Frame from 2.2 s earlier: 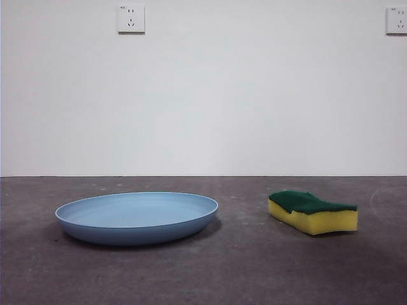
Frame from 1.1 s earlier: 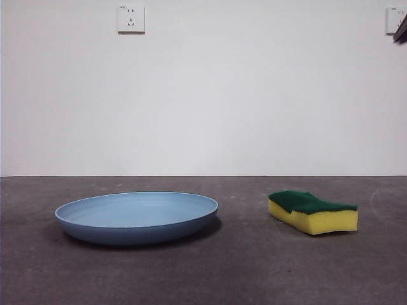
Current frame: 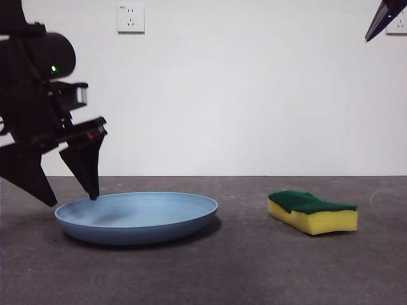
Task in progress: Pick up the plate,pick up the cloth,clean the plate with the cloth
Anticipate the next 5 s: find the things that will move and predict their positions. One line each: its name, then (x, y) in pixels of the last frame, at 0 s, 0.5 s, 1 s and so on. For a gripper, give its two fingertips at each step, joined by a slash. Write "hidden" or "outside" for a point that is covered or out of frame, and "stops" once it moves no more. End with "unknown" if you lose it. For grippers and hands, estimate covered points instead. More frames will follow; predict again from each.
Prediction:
blue plate: (137, 218) (136, 217) (125, 175) (114, 150) (113, 148) (124, 146) (143, 142) (186, 133) (193, 132) (193, 130) (198, 122)
yellow and green sponge: (313, 213) (313, 213) (313, 213) (313, 213) (316, 213) (277, 157) (230, 104) (182, 114) (198, 138) (205, 118) (170, 128)
left gripper: (54, 205)/(94, 198) (71, 217)/(88, 217) (68, 147)/(76, 150) (58, 122)/(65, 125) (57, 119)/(64, 123) (65, 119)/(73, 122) (81, 117)/(89, 120) (118, 111)/(126, 113) (124, 108)/(131, 110) (120, 109)/(128, 111) (126, 103)/(134, 105)
right gripper: (366, 41)/(406, 54) (366, 43)/(406, 57) (317, 88)/(380, 108) (285, 170)/(339, 176) (291, 210)/(330, 204) (266, 152)/(290, 149) (230, 95)/(242, 95) (179, 108)/(192, 107) (191, 136)/(206, 129) (199, 120)/(211, 115) (164, 124)/(180, 118)

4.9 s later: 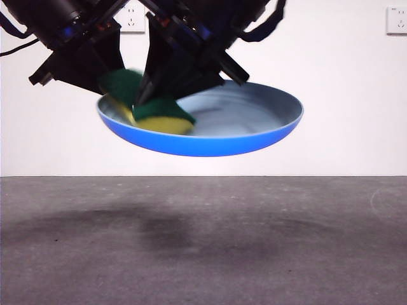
blue plate: (200, 118) (186, 131) (165, 152) (143, 179) (139, 206) (137, 217) stops
yellow and green sponge: (145, 105) (212, 130) (211, 108) (176, 79) (233, 46) (287, 57) (287, 176) (299, 214) (307, 212) stops
left gripper: (125, 102)/(132, 104) (114, 111)/(122, 114) (96, 128)/(105, 131) (82, 148)/(90, 151) (79, 189)/(88, 191) (66, 168)/(118, 165) (70, 41)/(119, 31) (62, 50)/(112, 46) (60, 50)/(97, 49) (59, 49)/(71, 49) (36, 63)/(39, 62)
right gripper: (137, 105)/(153, 100) (208, 130)/(220, 124) (205, 110)/(216, 104) (166, 79)/(180, 74) (220, 49)/(237, 41) (279, 56)/(292, 51) (279, 177)/(291, 172) (277, 218)/(310, 205) (265, 176)/(319, 175) (294, 85)/(311, 87) (321, 70)/(324, 73)

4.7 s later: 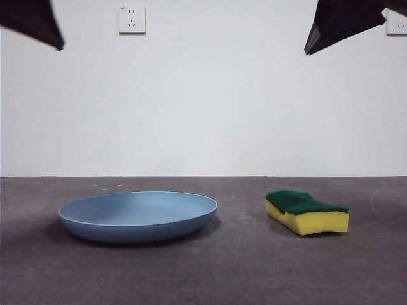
left gripper: (59, 49)/(62, 48) (26, 70)/(28, 67) outside outside outside outside outside outside outside outside outside
right gripper: (306, 53)/(309, 54) (328, 78)/(331, 81) (329, 79)/(332, 83) (329, 79)/(332, 83) (329, 79)/(332, 83) (330, 79)/(332, 82) outside outside outside outside outside

